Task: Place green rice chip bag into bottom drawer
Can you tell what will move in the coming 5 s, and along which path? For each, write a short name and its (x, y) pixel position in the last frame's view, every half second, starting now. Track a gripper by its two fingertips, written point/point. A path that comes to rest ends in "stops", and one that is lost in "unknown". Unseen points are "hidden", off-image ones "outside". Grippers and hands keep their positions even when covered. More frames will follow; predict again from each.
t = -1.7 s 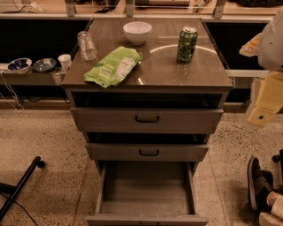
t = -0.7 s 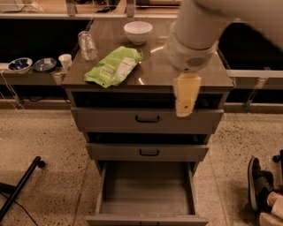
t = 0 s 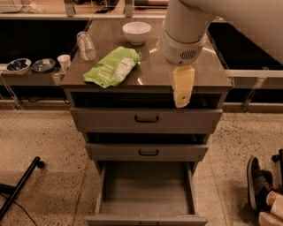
green rice chip bag: (114, 67) (114, 67) (114, 67) (114, 67) (114, 67) (114, 67) (113, 67) (113, 67) (113, 68) (132, 74) (146, 96)
robot gripper: (157, 45)/(181, 106) (149, 40)/(181, 94) (141, 34)/(180, 83) (130, 34)/(170, 80) (118, 34)/(157, 77) (111, 42)/(146, 79) (111, 51)/(137, 76) (115, 58)/(131, 73) (119, 60)/(132, 72) (140, 62)/(150, 76) (155, 85)/(165, 99)

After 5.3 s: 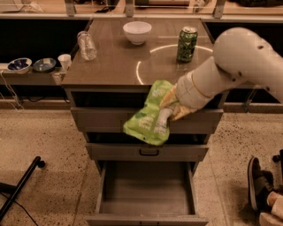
green rice chip bag: (153, 115) (152, 140) (150, 154) (143, 175) (140, 185) (140, 184) (149, 173) (148, 172) (138, 183) (137, 184) (138, 188)
robot gripper: (161, 106)/(171, 119) (161, 127)/(171, 140) (161, 139)/(168, 153) (156, 163)/(162, 176) (153, 177)/(156, 189) (154, 177)/(156, 189) (162, 170)/(164, 181) (158, 171)/(159, 182) (148, 183)/(147, 192) (147, 183)/(146, 193) (148, 180)/(147, 197)

